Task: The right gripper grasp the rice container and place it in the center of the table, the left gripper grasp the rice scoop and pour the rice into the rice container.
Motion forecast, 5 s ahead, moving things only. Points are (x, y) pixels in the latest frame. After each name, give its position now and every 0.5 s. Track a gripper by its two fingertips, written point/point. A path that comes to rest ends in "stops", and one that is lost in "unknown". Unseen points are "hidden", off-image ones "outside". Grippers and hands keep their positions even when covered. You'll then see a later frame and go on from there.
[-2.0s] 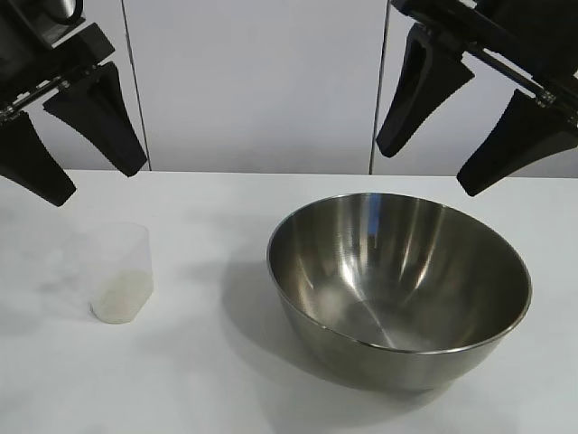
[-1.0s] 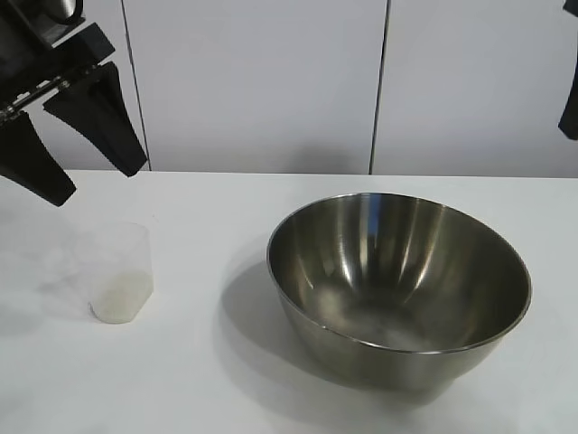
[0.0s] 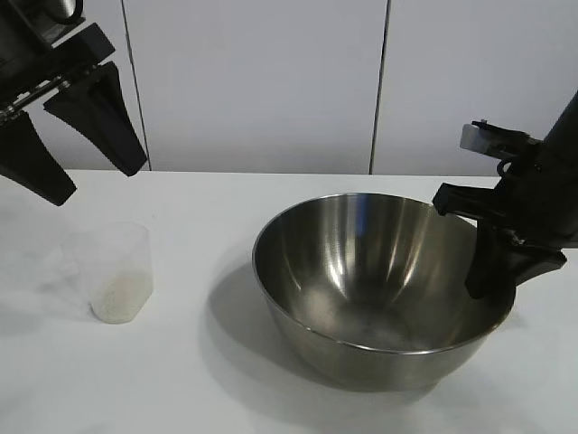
stainless steel bowl: (384, 288) (379, 229) (272, 266) (259, 290) (263, 292) stops
right gripper: (475, 292)/(502, 297) (474, 227)/(502, 231) (382, 260)/(404, 262) (363, 275)/(384, 278) (374, 199)/(437, 214) outside outside outside outside outside outside

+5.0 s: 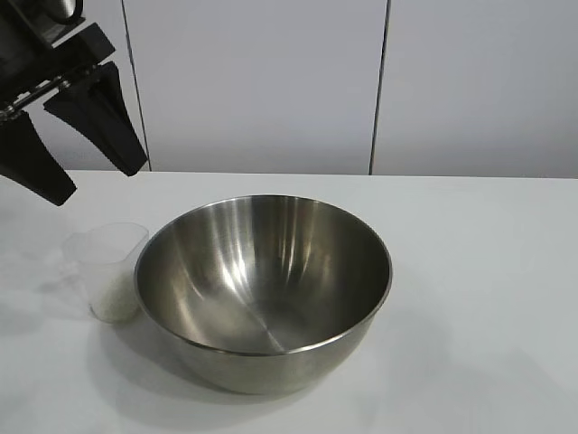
left gripper: (65, 199)/(136, 170) (65, 199)/(136, 170) (74, 156)/(142, 134) outside outside outside outside outside outside (43, 282)/(18, 306) (62, 274)/(31, 293)

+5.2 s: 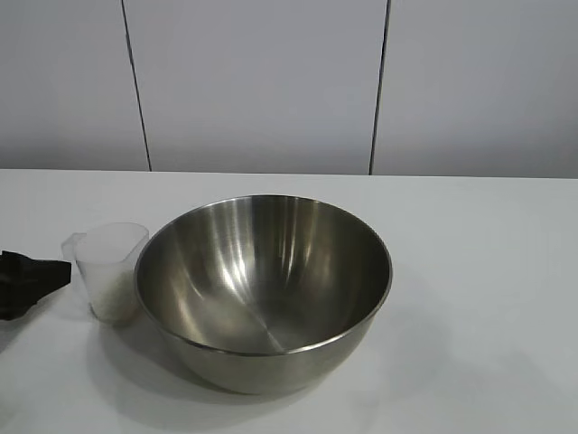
clear plastic rice scoop: (111, 269) (113, 269) (118, 269) (119, 269) (119, 269) (118, 269) (115, 267) (112, 266) (113, 264) (116, 262) (121, 261)
left gripper: (70, 272)/(36, 289) (76, 263)/(41, 284) (82, 254)/(45, 279) (85, 262)/(47, 287) (90, 273)/(52, 298) (94, 269)/(58, 293) (98, 253)/(61, 276) (98, 247)/(67, 269) (99, 248)/(70, 274) (96, 241)/(69, 269) (94, 243)/(66, 275)

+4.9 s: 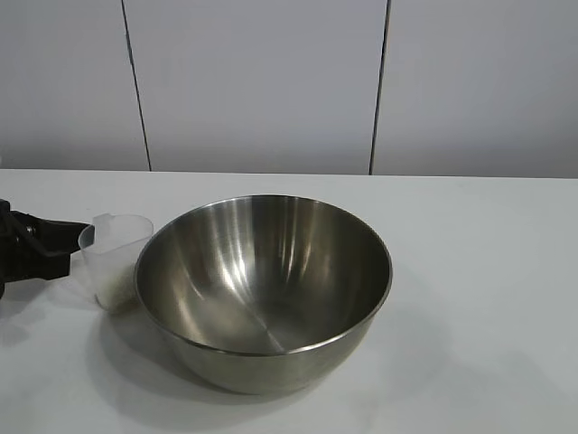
clear plastic rice scoop: (118, 260) (130, 261) (143, 261) stops
left gripper: (93, 235)/(69, 265) (91, 253)/(81, 280) (83, 257)/(114, 270) (71, 246)/(109, 259) (75, 242)/(112, 256) (79, 234)/(115, 248) (84, 228)/(118, 241) (89, 229)/(121, 241) (89, 228)/(122, 242) (90, 238)/(121, 251) (91, 246)/(120, 257)

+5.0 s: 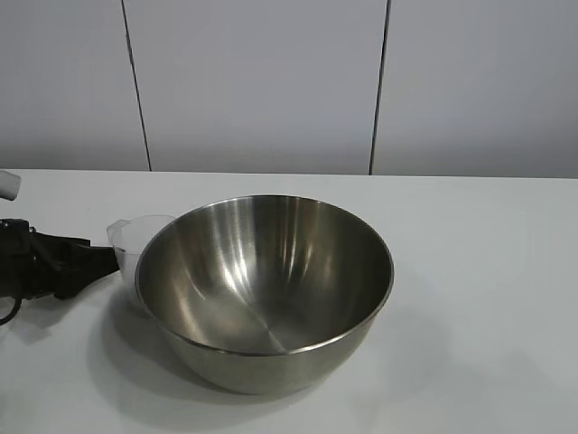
clear plastic rice scoop: (145, 261) (143, 259) (132, 250) (130, 222) (125, 164) (210, 163) (248, 168) (233, 146) (228, 165) (217, 171) (215, 172)
left gripper: (90, 247)/(120, 259) (96, 236)/(124, 244) (116, 235)/(87, 258) (112, 213)/(84, 237) (105, 143)/(77, 179) (194, 122)/(153, 188) (241, 121)/(191, 214) (224, 108)/(170, 204) (221, 122)/(154, 222) (236, 105)/(167, 187) (236, 106)/(166, 186)

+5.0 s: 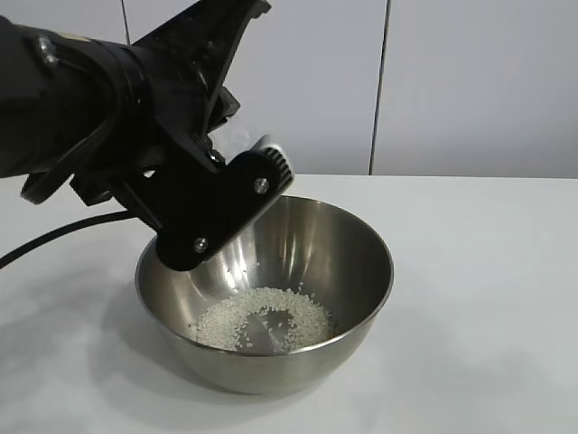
clear plastic rice scoop: (215, 172) (243, 144) (234, 103) (164, 84) (89, 139) (76, 209) (67, 266) (61, 282) stops
left gripper: (236, 106)/(166, 186) (222, 105)/(211, 208) (198, 67)/(254, 132) (120, 62)/(174, 92) (49, 132)/(56, 151) (42, 202)/(30, 229) (35, 258)/(36, 287) (34, 269)/(36, 300) (23, 302)/(16, 331) outside outside

